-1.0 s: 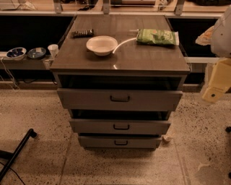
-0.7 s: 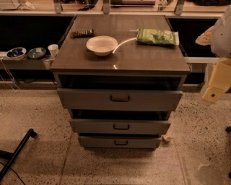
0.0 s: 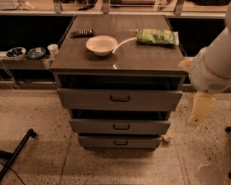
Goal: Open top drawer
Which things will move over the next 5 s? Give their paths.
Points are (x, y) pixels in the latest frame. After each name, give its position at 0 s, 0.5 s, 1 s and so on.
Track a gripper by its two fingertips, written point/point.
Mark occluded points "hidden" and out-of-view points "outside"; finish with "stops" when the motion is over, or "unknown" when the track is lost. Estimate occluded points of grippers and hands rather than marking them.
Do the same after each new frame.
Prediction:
grey top drawer: (120, 95) (120, 95) (120, 95) (120, 95) (120, 95) (120, 95) (120, 95) (120, 95) (119, 98) (119, 100) (119, 102)
robot gripper: (192, 125)/(179, 65) (184, 125)/(172, 69) (173, 126)/(162, 77) (167, 124)/(158, 81) (163, 121)/(154, 82) (158, 119)/(151, 84) (154, 115)/(149, 87) (152, 113)/(148, 91) (152, 115)/(148, 95) (152, 117)/(147, 98) (154, 121)/(149, 103)

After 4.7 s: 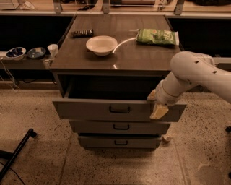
grey top drawer: (119, 100) (119, 103) (119, 106) (119, 108) (119, 108) (119, 108) (119, 108) (119, 109) (119, 111) (119, 113) (119, 115)
robot gripper: (152, 118)/(147, 99) (155, 122)/(150, 105) (158, 126)/(153, 111) (159, 124)/(154, 112) (156, 111)/(153, 104) (147, 109)/(144, 105) (141, 112)/(139, 109) (140, 118)/(137, 116) (141, 123)/(137, 121) (141, 127)/(138, 124) (147, 124)/(144, 120)

